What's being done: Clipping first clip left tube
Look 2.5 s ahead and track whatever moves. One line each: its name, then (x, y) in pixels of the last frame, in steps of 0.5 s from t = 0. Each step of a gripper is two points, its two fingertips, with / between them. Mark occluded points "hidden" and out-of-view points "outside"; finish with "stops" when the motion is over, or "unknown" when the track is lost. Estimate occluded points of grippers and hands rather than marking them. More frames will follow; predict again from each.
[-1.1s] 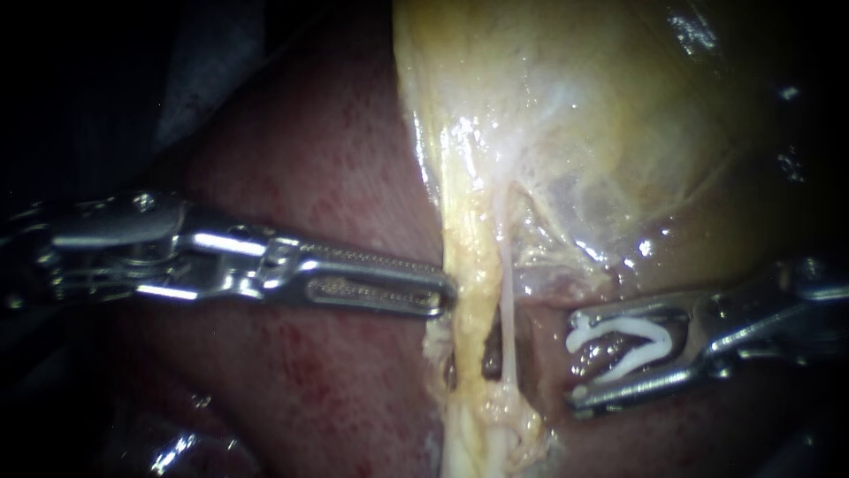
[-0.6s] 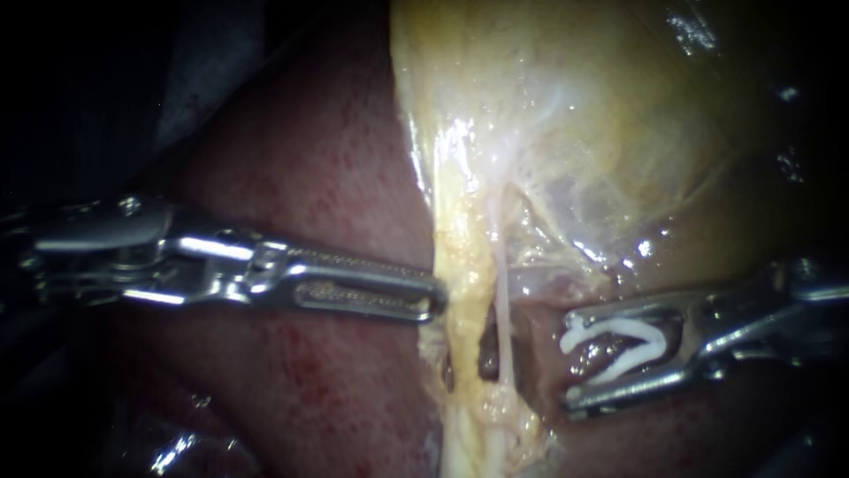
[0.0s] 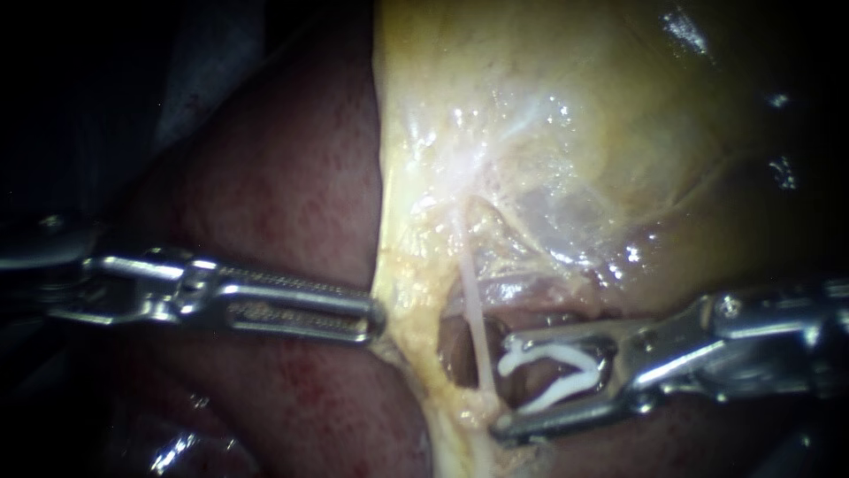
white surgical clip: (549, 376) (486, 389) (474, 385) (445, 399) (421, 404) (417, 402)
right gripper: (505, 343)/(495, 430) (448, 357)/(432, 442) (435, 355)/(417, 432) (406, 373)/(390, 443) (385, 382)/(370, 444) (378, 391)/(372, 425)

